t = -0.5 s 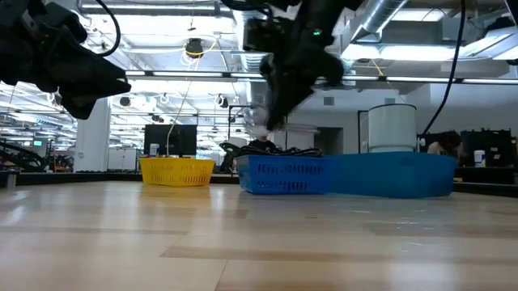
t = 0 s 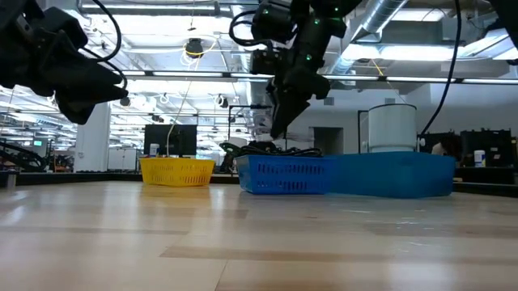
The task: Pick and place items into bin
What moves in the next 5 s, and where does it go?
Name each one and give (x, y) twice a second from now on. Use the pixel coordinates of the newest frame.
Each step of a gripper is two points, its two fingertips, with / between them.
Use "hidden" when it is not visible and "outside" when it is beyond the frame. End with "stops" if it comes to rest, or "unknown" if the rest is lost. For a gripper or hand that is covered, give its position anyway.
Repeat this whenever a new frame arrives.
white coiled cable: (268, 132) (269, 136) (270, 140) (270, 145) stops
robot's left gripper: (128, 92)/(123, 80) (128, 94)/(123, 83) (124, 107)/(119, 97) (129, 72)/(121, 61) (124, 23)/(110, 5) (138, 30)/(125, 14) (146, 35)/(135, 22) (151, 52)/(144, 40) (145, 85)/(137, 73) (129, 130)/(122, 123) (131, 69)/(123, 57)
robot's right gripper: (272, 136)/(271, 135) (276, 140)/(274, 140) (293, 74)/(293, 73) (355, 8)/(348, 15) outside outside outside outside/(515, 14) outside stops

